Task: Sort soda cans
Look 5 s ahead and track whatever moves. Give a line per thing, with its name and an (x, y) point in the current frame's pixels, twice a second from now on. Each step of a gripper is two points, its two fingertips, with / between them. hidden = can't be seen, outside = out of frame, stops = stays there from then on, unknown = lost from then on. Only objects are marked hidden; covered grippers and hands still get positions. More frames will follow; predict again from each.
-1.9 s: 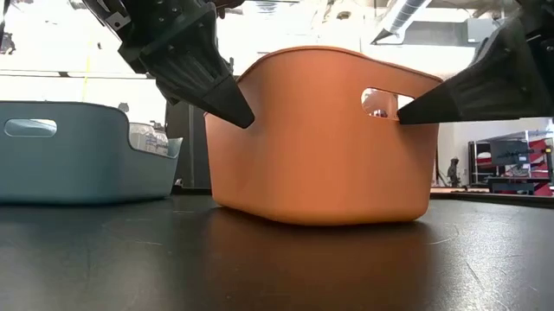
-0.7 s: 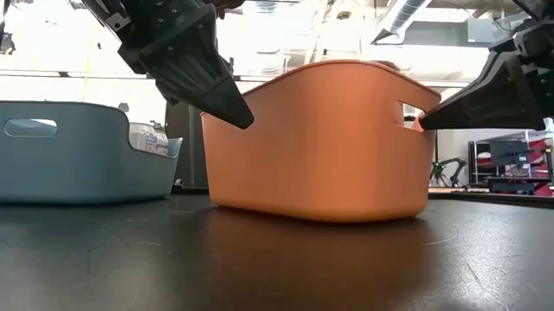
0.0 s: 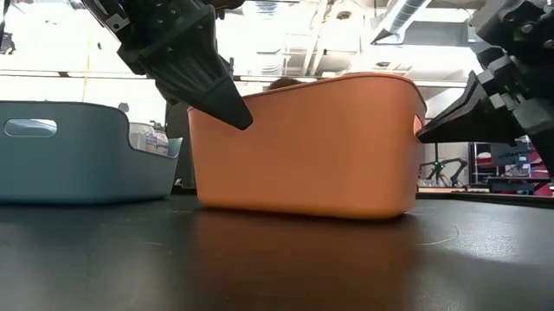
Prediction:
orange plastic bin: (308, 149) (308, 149) (308, 149) (308, 149) (308, 150) (310, 154) (312, 156) stops
left gripper: (247, 126)/(251, 121) (256, 127)/(260, 121) (264, 128)/(267, 122) (268, 129)/(271, 123) (266, 132)/(269, 126) (242, 144)/(246, 138) (219, 135)/(224, 131) (183, 134)/(186, 130) (186, 133)/(190, 129) (174, 133)/(179, 128) (157, 86)/(162, 82)
right gripper: (416, 135)/(422, 141) (415, 101)/(421, 108) (401, 89)/(406, 96) (349, 132)/(355, 140) (350, 161)/(355, 169) (370, 171)/(374, 178) (385, 179)/(389, 186) (406, 180)/(410, 187) (372, 157)/(376, 163) (379, 159)/(383, 164) (404, 138)/(408, 144)

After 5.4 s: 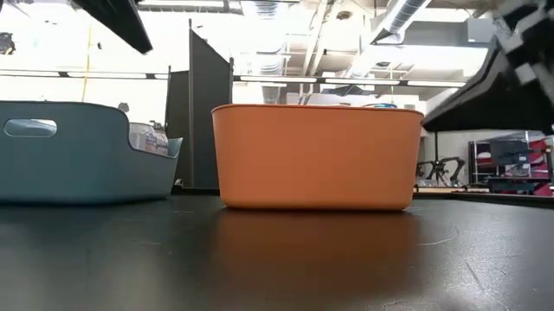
blue-gray plastic bin: (80, 154) (80, 154) (80, 154) (80, 154) (80, 154) (77, 153) (73, 150) (77, 141) (88, 130) (100, 128) (98, 128)
left gripper: (145, 52)/(150, 48) (67, 45)/(60, 43) (40, 81)/(3, 83) (48, 119)/(13, 127) (54, 124)/(36, 130) (50, 126)/(45, 130) (61, 124)/(57, 128) (89, 112)/(84, 115) (124, 97)/(122, 98) (140, 95)/(147, 96) (135, 97)/(135, 84)
right gripper: (422, 123)/(427, 130) (414, 105)/(420, 113) (413, 104)/(419, 112) (413, 104)/(419, 112) (413, 104)/(419, 112) (413, 104)/(419, 112) (412, 102)/(418, 110) (406, 77)/(412, 84) (399, 42)/(405, 49) (397, 30)/(403, 37) (397, 30)/(403, 37)

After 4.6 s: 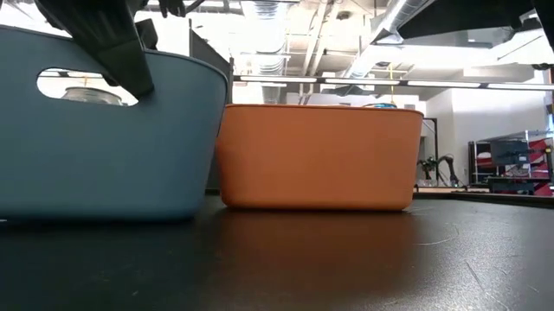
blue-gray plastic bin: (100, 127) (97, 128) (97, 128) (97, 128) (97, 128) (109, 124) (142, 115) (200, 110) (281, 108) (316, 108) (317, 108)
left gripper: (139, 93)/(146, 94) (133, 98)/(132, 81) (149, 44)/(145, 40) (145, 71)/(140, 69) (138, 105)/(132, 105) (135, 135)/(129, 135) (149, 139)/(143, 139) (169, 141)/(163, 141) (190, 143)/(184, 143) (184, 144)/(178, 144) (158, 146)/(152, 146)

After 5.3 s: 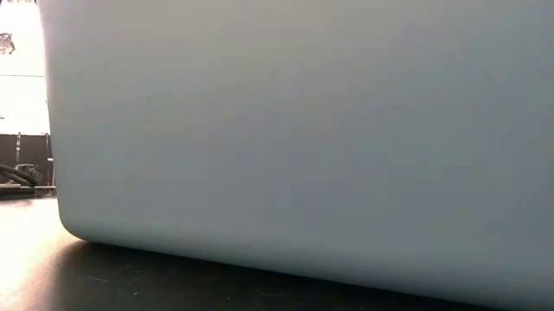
blue-gray plastic bin: (318, 108) (333, 105) (348, 112) (350, 118) (351, 124) stops
left gripper: (143, 147)/(137, 147) (143, 149)/(137, 149) (158, 151)/(152, 151) (160, 152)/(155, 152) (162, 154)/(157, 154) (113, 136)/(106, 137) outside outside (147, 34)/(145, 38) (138, 54)/(137, 59) (132, 68)/(131, 72)
right gripper: (407, 25)/(412, 32) outside outside outside outside outside outside outside (467, 52)/(471, 57) (461, 64)/(464, 69) (452, 69)/(455, 74)

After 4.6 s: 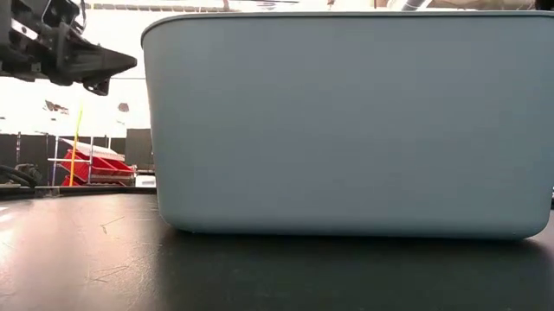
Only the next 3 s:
left gripper: (136, 60)/(135, 64) (131, 70)/(130, 74) stops

